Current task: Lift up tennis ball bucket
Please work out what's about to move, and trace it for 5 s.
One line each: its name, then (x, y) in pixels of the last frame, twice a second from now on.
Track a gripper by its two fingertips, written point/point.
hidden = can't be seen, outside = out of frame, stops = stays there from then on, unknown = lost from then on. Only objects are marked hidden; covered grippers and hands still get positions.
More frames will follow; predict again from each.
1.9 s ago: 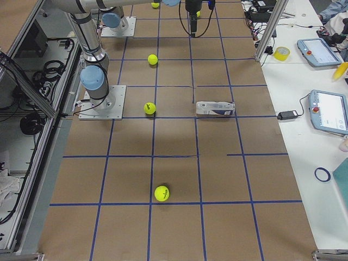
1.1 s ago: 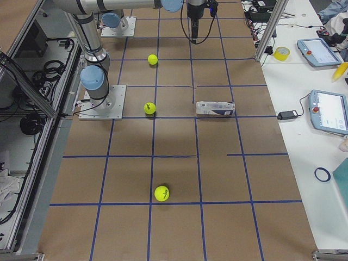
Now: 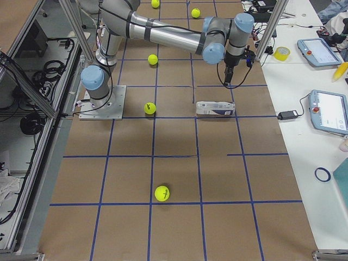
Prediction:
white tennis ball can: (215, 109) (215, 109) (215, 109) (215, 109) (215, 109) (215, 109) (215, 109) (215, 109) (215, 109) (216, 106) (216, 102)
robot's right gripper: (226, 74)/(225, 86) (232, 89)/(231, 100) (232, 98)/(232, 110) (229, 102)/(229, 113) (229, 102)/(229, 114) (229, 102)/(229, 113) (228, 103)/(228, 115) (227, 104)/(227, 116) (230, 103)/(230, 115) stops

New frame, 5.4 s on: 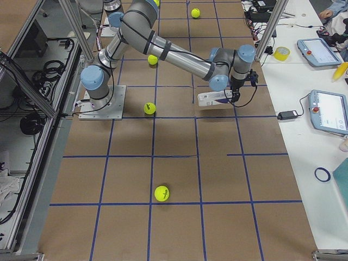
white tennis ball can: (216, 98) (211, 84) (206, 70) (200, 56) (198, 51) (196, 48) (195, 47) stops
robot's left gripper: outside outside outside outside outside outside outside outside outside outside (194, 8)/(195, 8)
robot's right gripper: (232, 93)/(233, 103) (224, 72)/(228, 80) (208, 50)/(215, 56) (201, 45)/(210, 48) (192, 39)/(202, 41) (189, 38)/(199, 38) (187, 39)/(197, 39) (186, 38)/(198, 38) (193, 34)/(206, 36) (198, 35)/(210, 39) (204, 40)/(216, 46)

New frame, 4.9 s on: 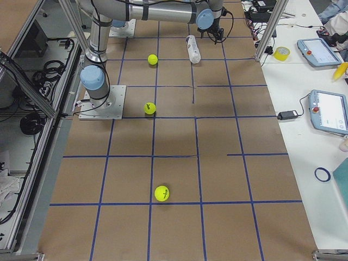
white tennis ball can: (193, 49) (193, 49) (193, 49) (193, 49) (193, 49) (199, 42) (205, 34) (211, 26) stops
robot's left gripper: (192, 5)/(194, 6) (195, 18)/(197, 17) (193, 30)/(195, 29) (191, 36)/(193, 35) (190, 39)/(192, 38) (193, 39)/(194, 39) (205, 27)/(206, 27) (215, 13)/(215, 13) (208, 14)/(209, 14) (209, 17)/(209, 17) (211, 22)/(210, 23)
robot's right gripper: (202, 38)/(215, 43) (207, 42)/(217, 50) (209, 43)/(215, 52) (208, 38)/(212, 49) (197, 32)/(200, 43) (195, 28)/(197, 39) stops

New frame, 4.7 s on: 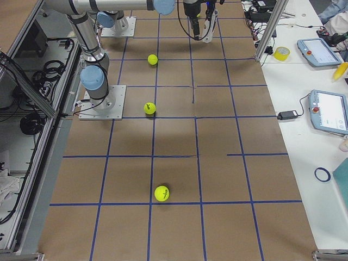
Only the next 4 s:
robot's left gripper: (210, 20)/(210, 20) (210, 23)/(210, 24) (210, 25)/(210, 26) (211, 21)/(209, 24) (211, 13)/(208, 20) (206, 0)/(203, 7) outside outside outside
robot's right gripper: (194, 29)/(197, 40) (194, 29)/(197, 40) (194, 29)/(197, 40) (193, 30)/(196, 40) (189, 34)/(191, 45) stops

